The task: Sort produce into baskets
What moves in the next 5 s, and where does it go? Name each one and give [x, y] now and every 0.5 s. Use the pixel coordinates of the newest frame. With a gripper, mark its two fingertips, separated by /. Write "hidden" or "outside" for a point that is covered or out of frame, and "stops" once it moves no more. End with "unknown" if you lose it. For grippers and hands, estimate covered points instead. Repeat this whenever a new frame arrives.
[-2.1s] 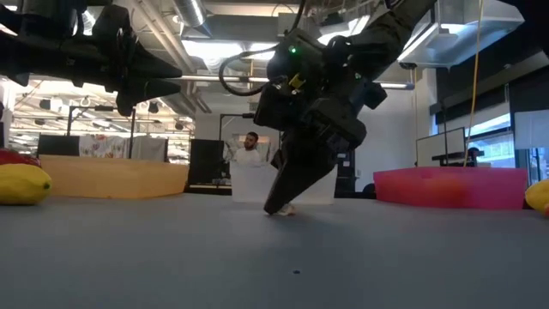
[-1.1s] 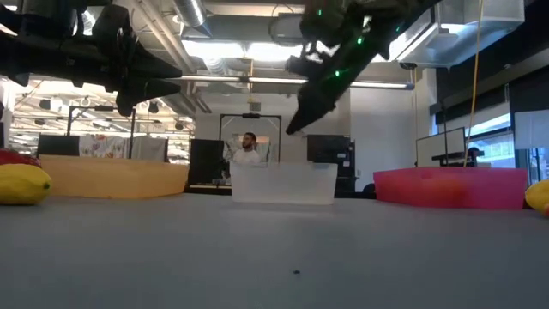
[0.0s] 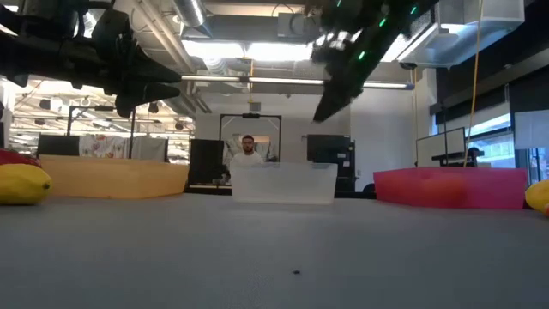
red-capped toy mushroom: [547, 210] [547, 210] [547, 210] hidden hidden hidden hidden [368, 140] [319, 128] hidden hidden
robot's right gripper: [316, 119]/[320, 120] [394, 85]/[388, 94] [470, 117]/[459, 124] outside outside outside [492, 183]/[490, 184] [366, 145]/[367, 145] [314, 126]/[315, 126] [306, 144]/[313, 144] [305, 89]/[308, 102]

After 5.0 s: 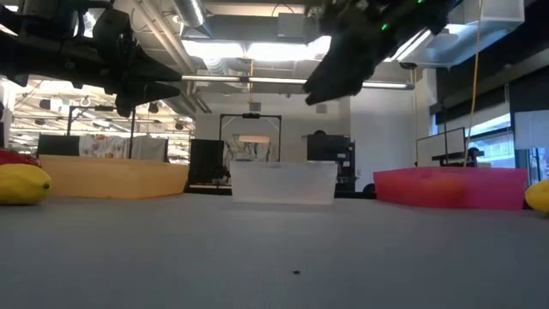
round red fruit: [10, 173] [10, 173] [10, 173] [10, 173] [10, 173] [10, 173] [10, 173] [10, 173] [10, 173] [10, 173] [25, 163]
robot's left gripper: [180, 91]/[181, 78] [190, 51]/[186, 23] [186, 48]/[187, 24] [127, 95]/[130, 82] [128, 95]/[131, 82] [87, 114]/[91, 110] [59, 122]/[58, 126] [52, 126]/[59, 136] [24, 143]/[22, 162] [24, 153]/[15, 175] [21, 163]/[4, 181]
robot's right gripper: [305, 89]/[308, 102] [318, 95]/[318, 102] [313, 114]/[315, 117] [310, 111]/[313, 115] stops

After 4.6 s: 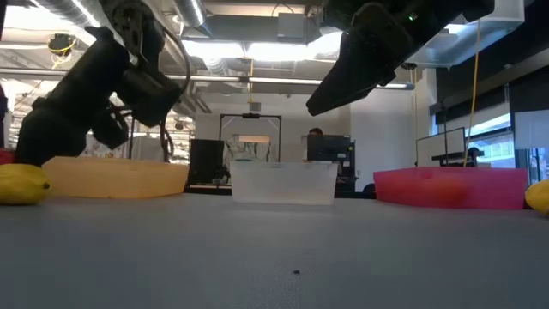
round red fruit: [10, 173] [28, 161] [47, 150] [78, 128] [119, 122] [138, 137] [137, 161] hidden hidden hidden hidden
robot's left gripper: [24, 156]/[11, 178] [23, 166]/[8, 182] [36, 158]/[18, 168] [89, 120]/[82, 122] [129, 107]/[132, 110] [139, 129]/[148, 135] [129, 158]/[141, 166] [128, 161]/[141, 172] [130, 157]/[142, 167] [137, 141]/[150, 146] [141, 129]/[149, 124]

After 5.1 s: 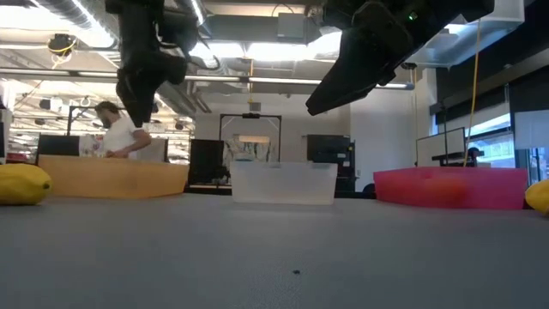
yellow lemon: [18, 185] [18, 185] [18, 185] [18, 185] [22, 185] [124, 140] [222, 59] [245, 35] [251, 27] [255, 28] [256, 30]
robot's left gripper: [140, 127]/[146, 122] [110, 116]/[108, 107] [56, 131]/[33, 127] [19, 171]/outside [21, 187]/[3, 190] [123, 151]/[115, 146] [236, 63]/[232, 45] [255, 43]/[253, 25] [257, 41]/[255, 22] [258, 41]/[257, 23] [259, 37]/[257, 18]
robot's right gripper: [309, 108]/[311, 114] [309, 108]/[311, 114] [309, 108]/[311, 114] [309, 108]/[311, 114] [311, 107]/[311, 115] [303, 91]/[305, 100] [285, 57]/[290, 72] [263, 13]/[267, 37] [261, 18]/[267, 33] [259, 16]/[272, 38] [254, 7]/[260, 27]

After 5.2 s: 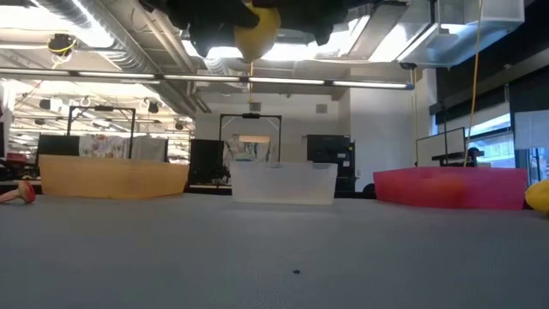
yellow lemon: [256, 30] [282, 41] [323, 58] [393, 97] [421, 143] [429, 165] [431, 178] hidden hidden hidden hidden
robot's left gripper: [259, 37]/[257, 19] [254, 47]/[251, 21] [217, 92]/[213, 74] [217, 92]/[215, 75] stops
robot's right gripper: [256, 12]/[259, 25] [259, 25]/[261, 35] [317, 42]/[320, 46] [382, 88]/[386, 88] [407, 137]/[413, 135] [413, 160]/[421, 159] [408, 165]/[423, 164] [392, 135]/[405, 139] [421, 125]/[429, 132] [464, 133]/[474, 138] [472, 136]/[485, 141]

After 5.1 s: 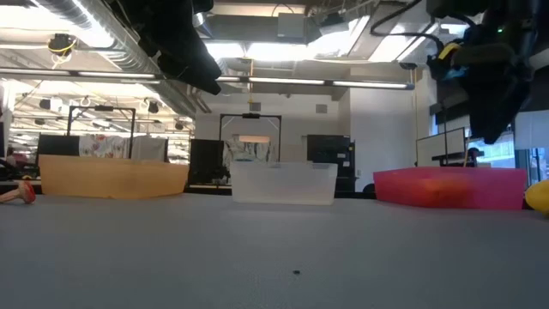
yellow lemon: [544, 197] [544, 197] [544, 197] [544, 197] [535, 183] [509, 151] [481, 130] [457, 131] [439, 144] [431, 161] [430, 167]
robot's left gripper: [219, 92]/[219, 76] [219, 92]/[219, 77] [219, 92]/[219, 77] [219, 92]/[219, 77] [221, 90]/[220, 75] [228, 83]/[226, 68] stops
robot's right gripper: [476, 138]/[490, 144] [518, 173]/[528, 169] outside outside [539, 198]/[536, 188] [489, 149]/[492, 147] [459, 124]/[468, 125] [437, 126]/[448, 126] [427, 141]/[438, 140] [417, 162]/[429, 158] [416, 170]/[434, 164]

